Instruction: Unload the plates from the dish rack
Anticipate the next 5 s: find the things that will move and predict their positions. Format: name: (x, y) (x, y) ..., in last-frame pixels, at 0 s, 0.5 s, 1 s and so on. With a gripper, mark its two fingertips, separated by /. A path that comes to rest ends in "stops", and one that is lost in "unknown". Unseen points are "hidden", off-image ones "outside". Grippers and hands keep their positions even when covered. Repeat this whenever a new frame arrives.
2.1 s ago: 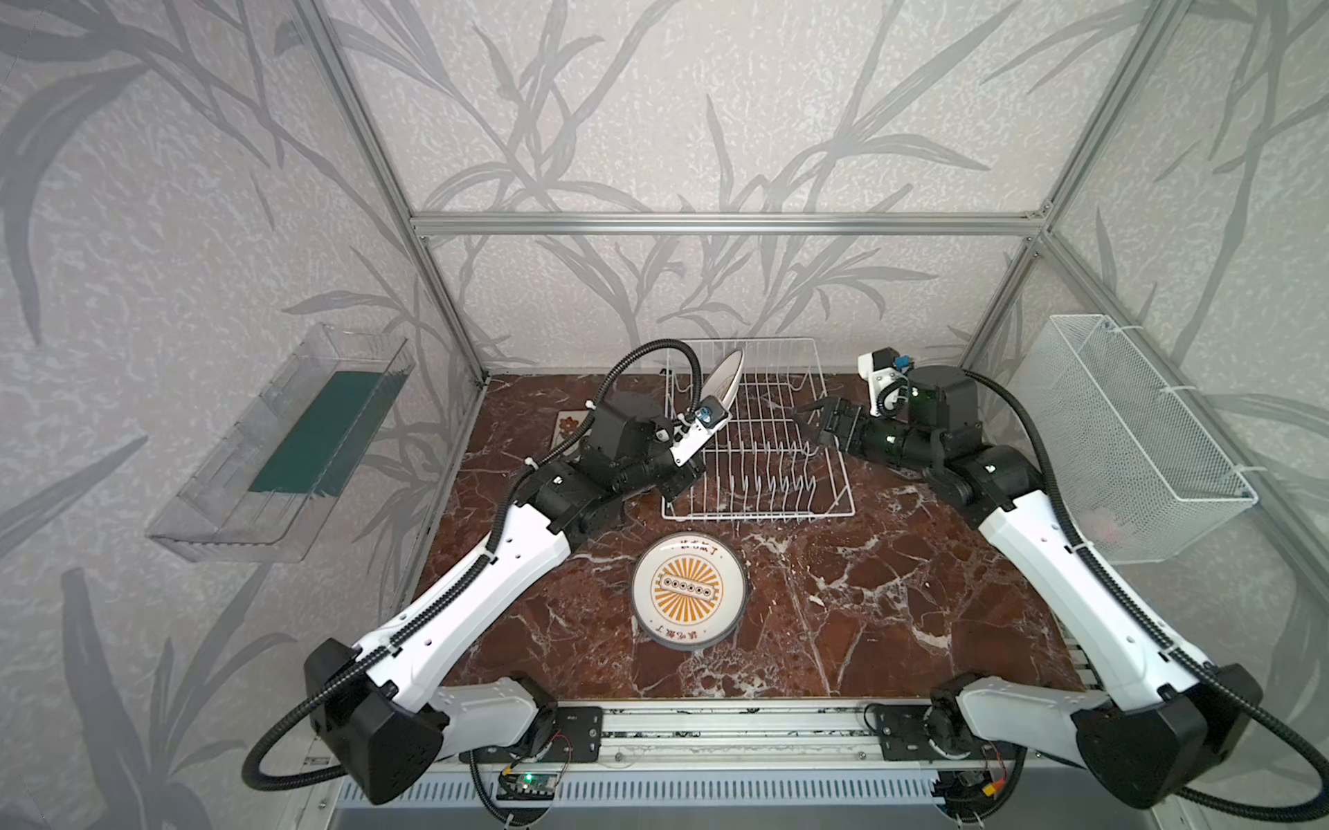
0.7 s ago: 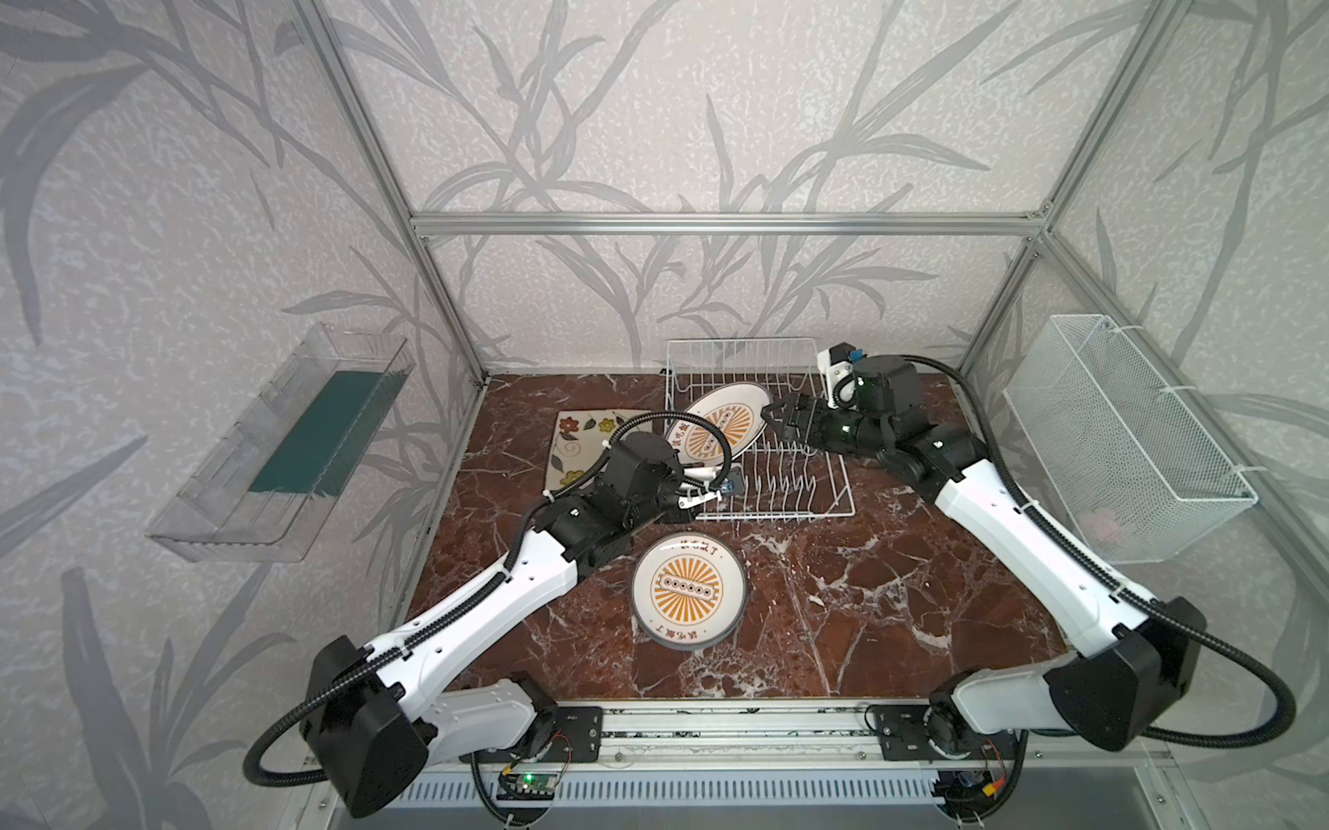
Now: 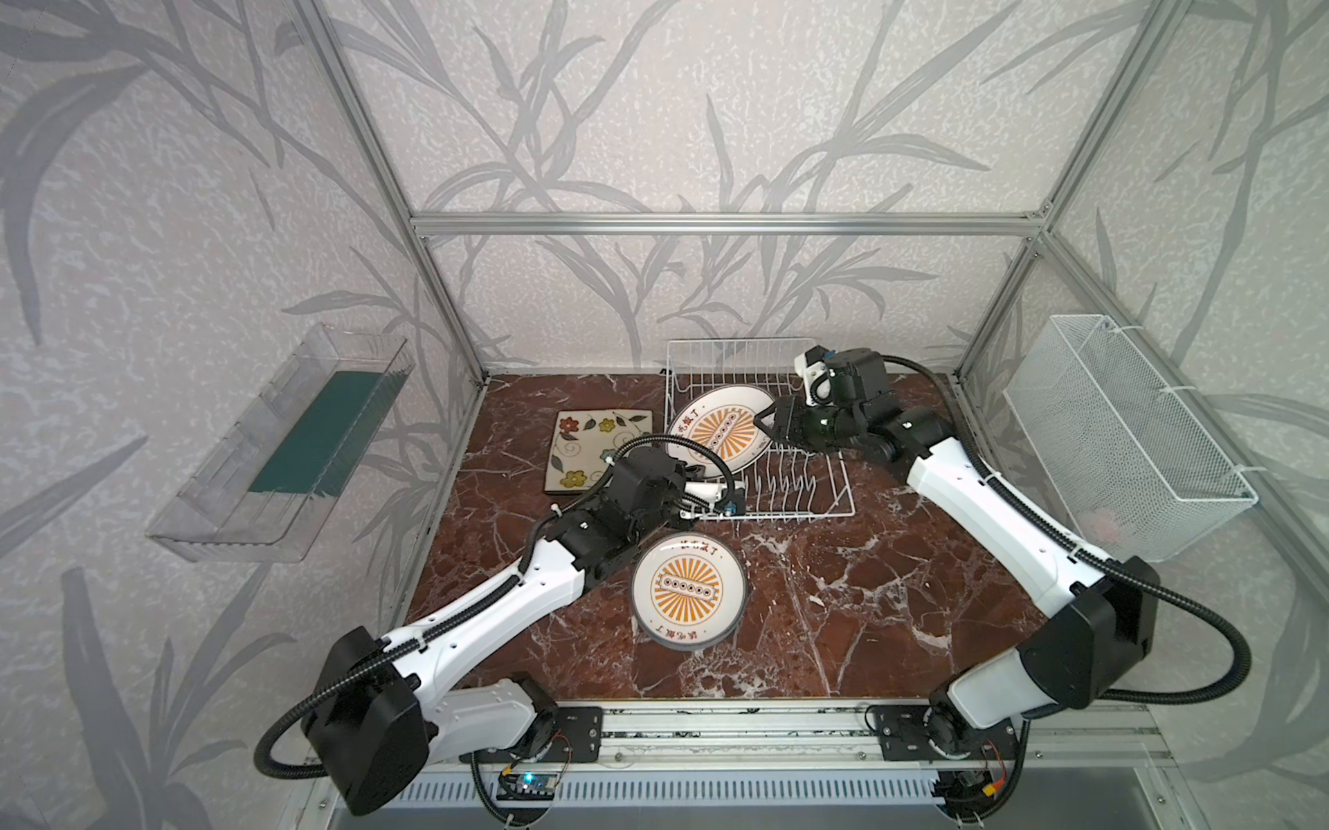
round white plate with orange sunburst: (723, 430) (721, 430) (725, 442) (787, 403) (789, 463) (759, 549) (724, 593) (707, 589) (694, 587) (696, 604) (699, 593)
robot's left gripper: (702, 469)/(702, 472) (703, 471)/(703, 473) (702, 453)/(706, 488) (691, 431)/(709, 484) (621, 398)/(666, 446) (624, 469)/(659, 519) (625, 505)/(655, 556) stops
robot's right gripper: (753, 420)/(772, 426) (758, 426)/(763, 429) (764, 434)/(767, 437) (827, 403)/(830, 406) (834, 454)/(837, 455) (797, 538)/(800, 538) (760, 578)/(764, 579) (735, 571)/(738, 572) (728, 573)/(731, 575) (734, 592)/(738, 593) (731, 586)/(741, 591)

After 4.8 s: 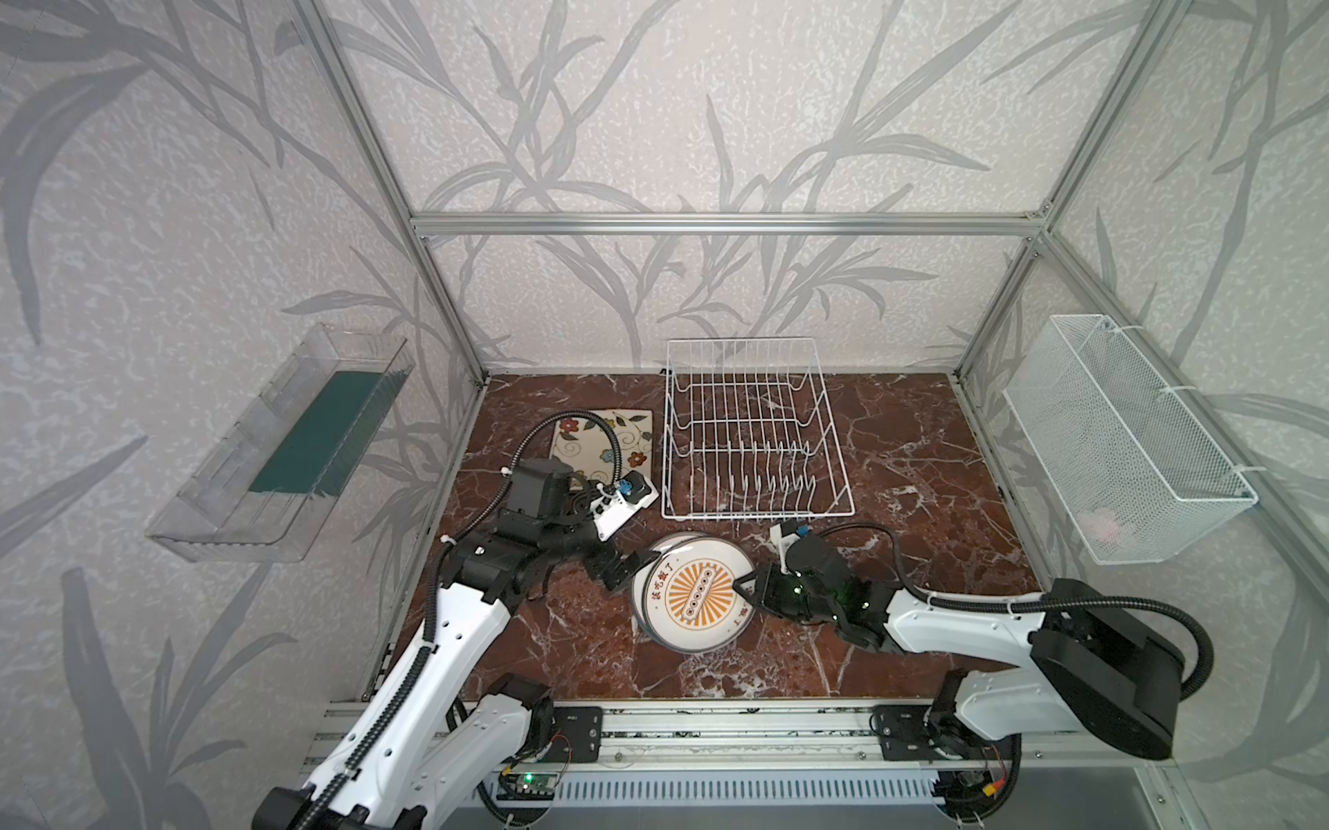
robot's left gripper: (628, 503)/(657, 554) (630, 504)/(658, 554) (636, 499)/(664, 550) (637, 499)/(665, 550) (637, 498)/(665, 549) (637, 496)/(665, 547) (622, 443)/(666, 486) (545, 415)/(608, 430) (507, 478)/(566, 470) (500, 511)/(553, 497) (501, 494)/(553, 480)
robot's right gripper: (733, 585)/(739, 588) (730, 583)/(744, 591) (730, 577)/(749, 585) (729, 585)/(753, 593) (723, 587)/(747, 595) (733, 573)/(760, 579) (772, 539)/(818, 524) (883, 464)/(945, 468) (896, 481)/(952, 494) (879, 487)/(933, 494) (863, 487)/(915, 487)

